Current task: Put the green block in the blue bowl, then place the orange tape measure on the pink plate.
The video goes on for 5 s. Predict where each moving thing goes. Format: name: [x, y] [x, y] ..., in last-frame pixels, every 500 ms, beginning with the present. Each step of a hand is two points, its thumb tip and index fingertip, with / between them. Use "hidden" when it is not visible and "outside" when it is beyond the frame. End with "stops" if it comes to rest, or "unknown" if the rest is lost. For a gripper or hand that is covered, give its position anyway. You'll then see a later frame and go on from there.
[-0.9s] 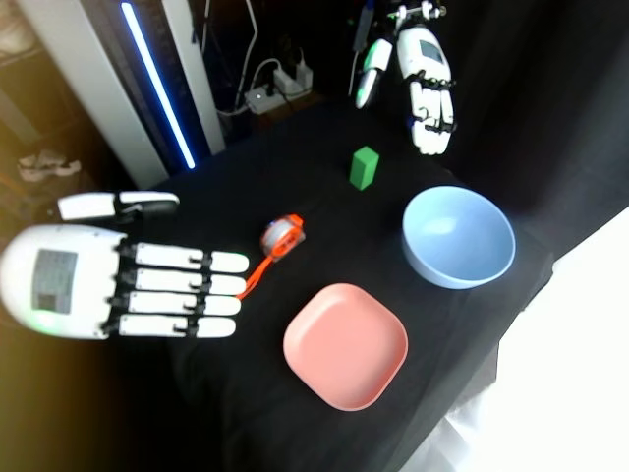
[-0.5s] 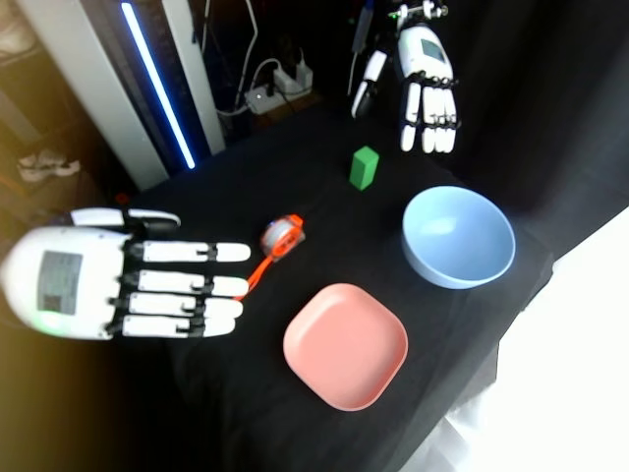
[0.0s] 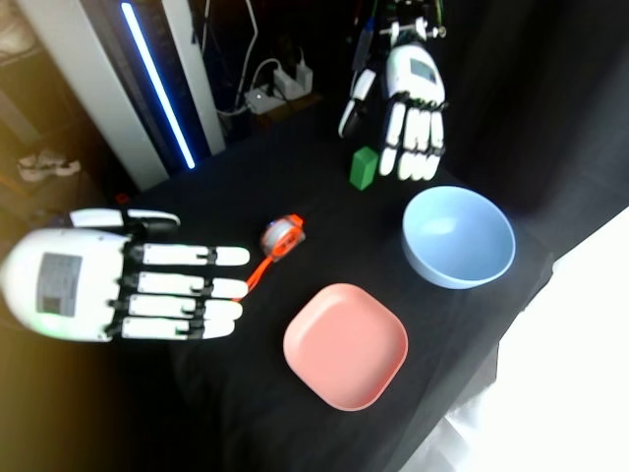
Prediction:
green block: [364, 168] [364, 169] [364, 170] [369, 177] [396, 204] [422, 231] [438, 247] stops
left robot hand: [177, 222]/[248, 257] [179, 226]/[248, 258] [182, 231]/[249, 260] [184, 235]/[250, 262] [187, 237]/[253, 263] [189, 240]/[256, 264] [189, 240]/[256, 264] [220, 218]/[284, 225] [253, 198]/[313, 190] [258, 207]/[308, 204] [263, 217]/[303, 219]
right robot hand: [343, 135]/[384, 173] [349, 141]/[378, 176] [355, 147]/[372, 178] [364, 158]/[373, 186] [387, 184]/[407, 215] [410, 210]/[440, 244] [390, 189]/[459, 233] [377, 147]/[452, 178] [368, 113]/[441, 128] [362, 115]/[434, 135] [356, 118]/[426, 141]

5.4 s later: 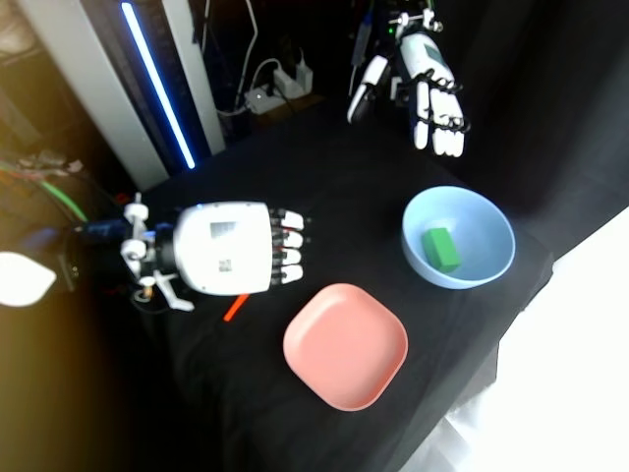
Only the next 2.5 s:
orange tape measure: [279, 241] [275, 258] [291, 302] [307, 334] [311, 335] [315, 336]
left robot hand: [267, 224]/[300, 230] [268, 234]/[306, 242] [291, 270]/[334, 285] [290, 283]/[330, 307] [240, 239]/[289, 257] [189, 196]/[249, 206]
right robot hand: [351, 120]/[421, 147] [349, 117]/[419, 147] [349, 120]/[418, 148] [351, 116]/[421, 138] [352, 97]/[427, 109] [353, 78]/[432, 80]

